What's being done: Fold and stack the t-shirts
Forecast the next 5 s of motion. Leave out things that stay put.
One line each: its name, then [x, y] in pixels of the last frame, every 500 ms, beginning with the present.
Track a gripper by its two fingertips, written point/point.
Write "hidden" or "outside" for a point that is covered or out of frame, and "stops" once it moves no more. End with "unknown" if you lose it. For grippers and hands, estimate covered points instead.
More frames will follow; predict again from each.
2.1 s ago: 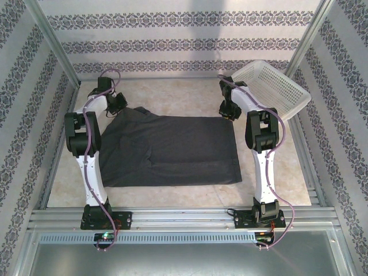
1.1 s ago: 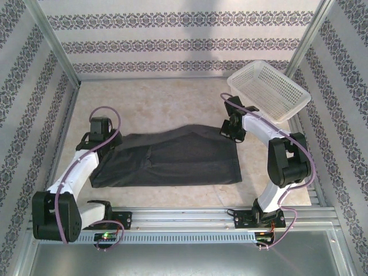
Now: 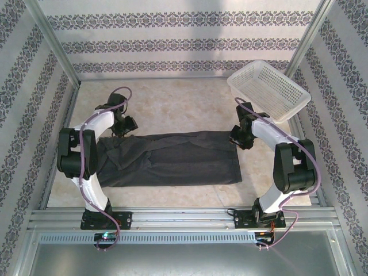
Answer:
robot's left gripper: [126, 134]/[134, 129] [132, 136]/[133, 135] [137, 138]/[137, 138] [146, 169]/[149, 167] [125, 155]/[131, 147] [127, 158]/[128, 148] [131, 159]/[131, 158] [119, 180]/[119, 180] [114, 184]/[118, 175] [115, 187]/[121, 175] [118, 189]/[123, 178]
robot's right gripper: [233, 142]/[238, 146] [233, 141]/[238, 145] [235, 140]/[240, 144] [233, 141]/[238, 144] [231, 142]/[235, 146] [228, 142]/[232, 146] [228, 142]/[233, 146] [229, 142]/[233, 146] [229, 147]/[233, 152] [230, 147]/[233, 152] [232, 150]/[232, 151]

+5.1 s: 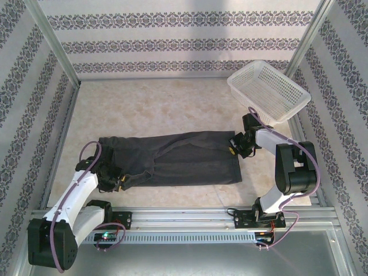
robot's left gripper: [120, 186]/[122, 180] [107, 163]/[107, 163] [117, 189]/[124, 177] [121, 182]/[125, 173] [128, 181]/[130, 171] [129, 176]/[129, 176] [134, 186]/[134, 185] [119, 184]/[124, 179] [117, 194]/[123, 188] [121, 187]/[121, 187] [104, 171]/[104, 170]
robot's right gripper: [232, 150]/[232, 150] [234, 143]/[234, 144] [233, 145]/[234, 145] [233, 145]/[234, 146] [233, 145]/[234, 146] [233, 146]/[233, 146] [233, 144]/[233, 145] stops

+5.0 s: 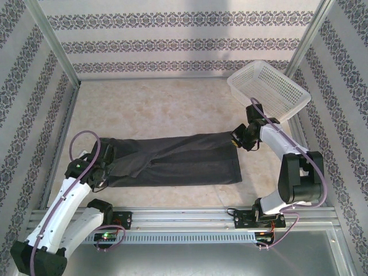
dark grey t-shirt: [167, 161] [166, 163] [166, 163] [166, 163] [166, 163] [166, 163] [166, 163] [171, 156] [175, 137] stops
robot's left gripper: [103, 171]/[103, 171] [97, 175]/[98, 174] [107, 189]/[107, 189] [113, 189]/[113, 189] [110, 182]/[110, 182] [102, 169]/[102, 168] [97, 156]/[104, 148] [121, 151]/[126, 146] [128, 128]/[134, 122] [145, 139]/[150, 139] [142, 148]/[148, 150]
robot's right gripper: [234, 142]/[234, 142] [236, 152]/[236, 152] [238, 160]/[238, 160] [237, 158]/[237, 158] [221, 149]/[227, 152] [211, 154]/[216, 155] [219, 153]/[222, 155] [221, 149]/[224, 151] [223, 121]/[228, 124] [203, 123]/[210, 125] [205, 127]/[211, 130]

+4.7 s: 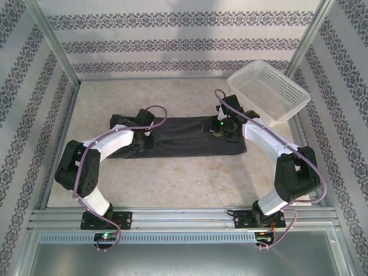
robot's left gripper: [144, 145]/[150, 146] [142, 149]/[146, 151] [147, 145]/[147, 145] [157, 150]/[157, 150] [149, 152]/[158, 149] [114, 143]/[120, 138] [119, 142]/[123, 138] [122, 137]/[122, 137] [120, 129]/[120, 129] [120, 120]/[120, 119] [117, 125]/[120, 123]

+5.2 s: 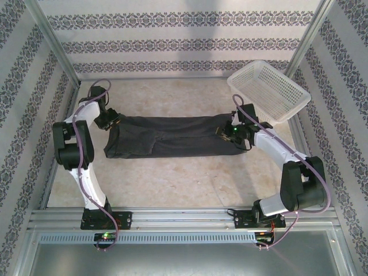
dark grey t-shirt: [175, 136] [175, 136] [177, 136] [184, 136] [191, 135] [193, 135] [192, 135] [191, 135] [190, 127] [188, 120] [187, 116]
robot's left gripper: [111, 126]/[117, 122] [136, 156]/[137, 153] [138, 155]/[139, 153] [154, 108]/[155, 106] [169, 104]/[173, 100] [168, 158]/[175, 153] [181, 188]/[187, 185] [181, 185]/[181, 185] [180, 186]/[181, 186] [174, 136]/[175, 136] [170, 121]/[173, 115]
robot's right gripper: [218, 133]/[220, 135] [228, 123]/[229, 124] [231, 136]/[233, 136] [222, 172]/[224, 172] [199, 168]/[206, 171] [222, 170]/[231, 174] [219, 178]/[225, 181] [218, 181]/[218, 181] [216, 181]/[216, 181] [210, 136]/[210, 136] [203, 111]/[208, 115]

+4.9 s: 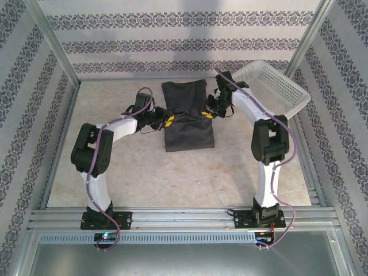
dark grey t-shirt: [187, 116] [187, 116] [187, 116] [186, 115] [182, 112] [180, 117] [178, 126] [177, 123] [177, 117] stops
robot's left gripper: [172, 120]/[173, 118] [164, 138]/[168, 131] [170, 146]/[173, 140] [173, 140]/[173, 139] [168, 109]/[169, 109] [162, 178]/[162, 177] [162, 156]/[163, 155] [158, 108]/[158, 105] [150, 113]/[152, 102] [169, 146]/[172, 134] [187, 137]/[187, 126]
robot's right gripper: [204, 114]/[206, 115] [214, 118]/[221, 123] [210, 144]/[218, 149] [208, 142]/[209, 142] [207, 109]/[207, 110] [206, 173]/[206, 173] [204, 149]/[204, 150] [193, 95]/[193, 96] [195, 90]/[200, 95] [206, 123]/[212, 128] [209, 122]/[215, 128]

